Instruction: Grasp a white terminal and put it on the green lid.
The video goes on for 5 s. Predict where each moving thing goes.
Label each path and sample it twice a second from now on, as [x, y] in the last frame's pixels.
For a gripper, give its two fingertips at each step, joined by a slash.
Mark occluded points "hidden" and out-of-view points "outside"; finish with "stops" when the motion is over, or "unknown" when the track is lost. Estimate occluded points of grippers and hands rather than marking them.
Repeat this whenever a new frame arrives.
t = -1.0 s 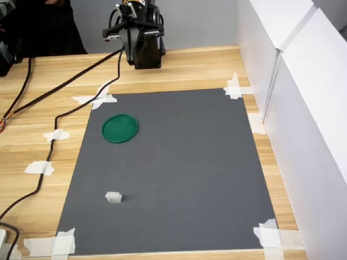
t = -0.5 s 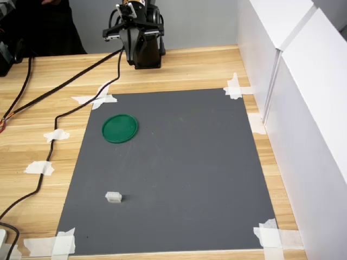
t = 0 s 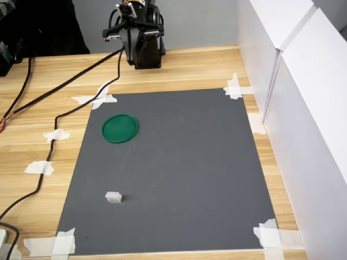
gripper: [133, 64]/[133, 64] [133, 64]/[133, 64] [133, 64]/[133, 64] [133, 64]/[133, 64] [130, 42]/[130, 42] [121, 49]/[121, 49] [130, 80]/[117, 82] [131, 127]/[92, 138] [122, 176]/[80, 185] [133, 184]/[96, 193] [133, 193]/[97, 201]

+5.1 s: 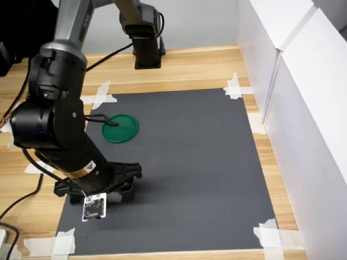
white terminal: [114, 197] hidden hidden [126, 113] [119, 115] [116, 120] [118, 125] stops
gripper: [134, 193]/[98, 202] [127, 195]/[108, 199] [122, 176]/[105, 180] [134, 115]/[119, 118] [131, 116]/[117, 119] [126, 121]/[112, 123] [131, 121]/[110, 126] [123, 94]/[91, 97] [104, 53]/[100, 52] [135, 56]/[133, 56] [139, 65]/[137, 65]

